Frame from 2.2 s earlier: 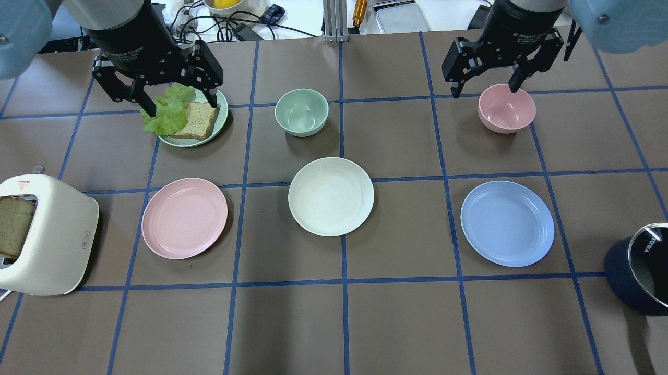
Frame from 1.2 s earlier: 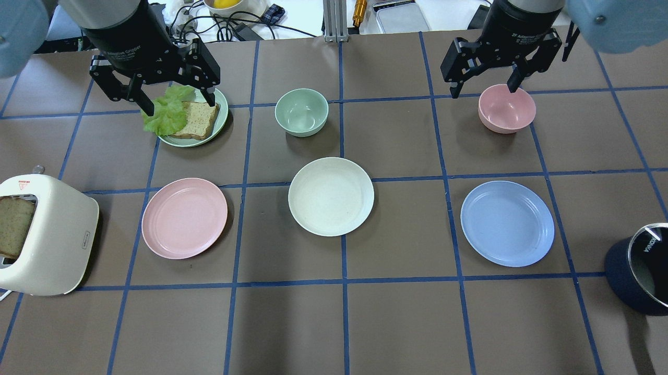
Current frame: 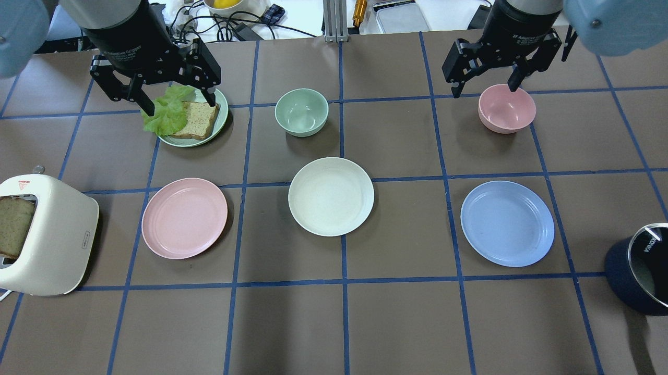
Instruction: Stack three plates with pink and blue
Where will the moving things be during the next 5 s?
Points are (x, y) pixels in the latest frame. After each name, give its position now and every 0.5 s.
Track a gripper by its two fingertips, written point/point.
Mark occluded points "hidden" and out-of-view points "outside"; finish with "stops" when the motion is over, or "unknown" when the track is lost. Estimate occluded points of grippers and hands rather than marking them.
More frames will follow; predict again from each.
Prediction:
pink plate: (185, 218) (185, 218) (185, 218) (185, 218) (185, 218) (185, 218) (185, 218) (185, 218) (183, 217) (185, 213) (210, 200)
robot's left gripper: (155, 111)/(211, 102) (155, 111)/(211, 102) (155, 111)/(211, 103) (154, 112)/(210, 103) (154, 113)/(209, 104) (172, 134)/(222, 126) (202, 183)/(242, 178) (198, 208)/(235, 207) (213, 212)/(228, 212) (223, 210)/(225, 210) (248, 192)/(250, 192)
robot's right gripper: (456, 94)/(508, 89) (466, 91)/(517, 85) (509, 99)/(558, 92) (540, 122)/(585, 115) (544, 163)/(581, 159) (535, 194)/(562, 190) (534, 207)/(558, 203) (540, 212)/(557, 208) (542, 215)/(554, 213) (543, 216)/(550, 215) (548, 213)/(549, 212)

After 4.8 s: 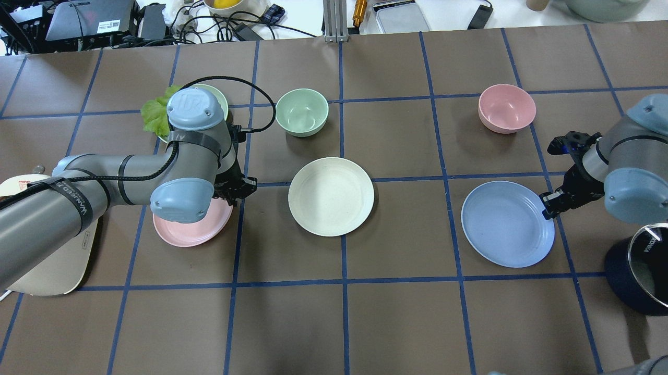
pink plate: (193, 207) (237, 188) (282, 175) (315, 179) (327, 190) stops
blue plate: (507, 223) (513, 213) (519, 204) (521, 197) (521, 191) (517, 184) (511, 175) (481, 168) (430, 166) (385, 166) (353, 169)
robot's left gripper: (234, 200)/(235, 200) (278, 178)/(279, 178) (338, 160)/(339, 160) (359, 171)/(361, 171) (366, 184)/(368, 184) (350, 172)/(379, 172) (290, 125)/(335, 124) (210, 90)/(262, 85) (169, 121)/(224, 115) (152, 128)/(206, 123) (151, 128)/(205, 123)
robot's right gripper: (546, 215)/(548, 215) (553, 203)/(555, 203) (563, 190)/(565, 190) (563, 187)/(565, 186) (565, 182)/(567, 182) (563, 176)/(565, 176) (563, 166)/(564, 165) (526, 159)/(527, 159) (474, 161)/(475, 162) (427, 165)/(429, 166) (396, 171)/(398, 171)

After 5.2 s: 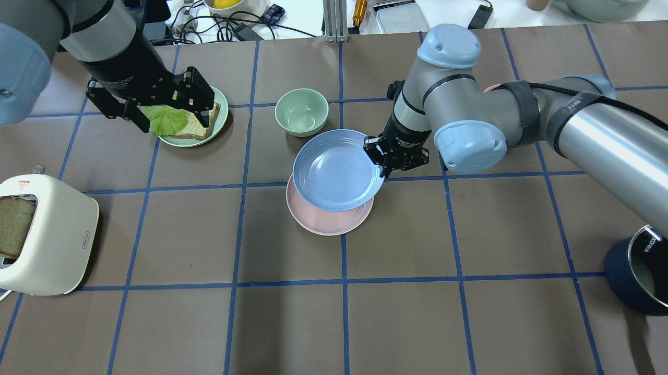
blue plate: (338, 170) (331, 173) (324, 175) (325, 179) (327, 181) (327, 182) (327, 186) (328, 186) (329, 191) stops
robot's right gripper: (385, 173)/(386, 174) (369, 178)/(370, 179) (367, 181)/(368, 181) (368, 183)/(369, 183) (368, 185)/(370, 186) (368, 187)/(370, 187) (369, 190)/(371, 191) (368, 190)/(371, 191) (356, 179)/(384, 187) (352, 154)/(390, 163) (372, 127)/(413, 131)

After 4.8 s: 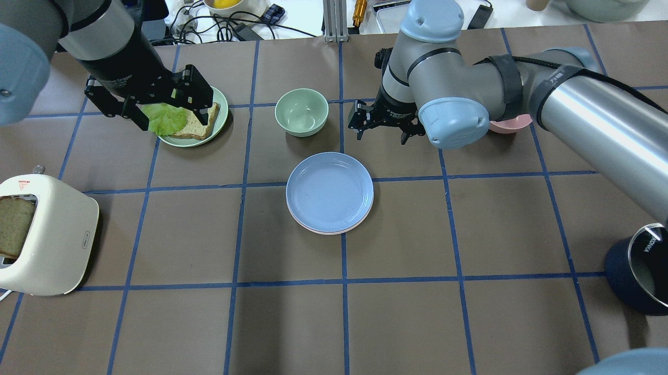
robot's right gripper: (361, 137)/(401, 141) (402, 116)/(445, 118) (449, 111)/(499, 109) (461, 115)/(515, 113) (451, 109)/(506, 107) (450, 114)/(506, 112) (451, 111)/(508, 109) (452, 108)/(509, 105) (453, 108)/(510, 105) (457, 112)/(515, 109) (458, 114)/(516, 110)

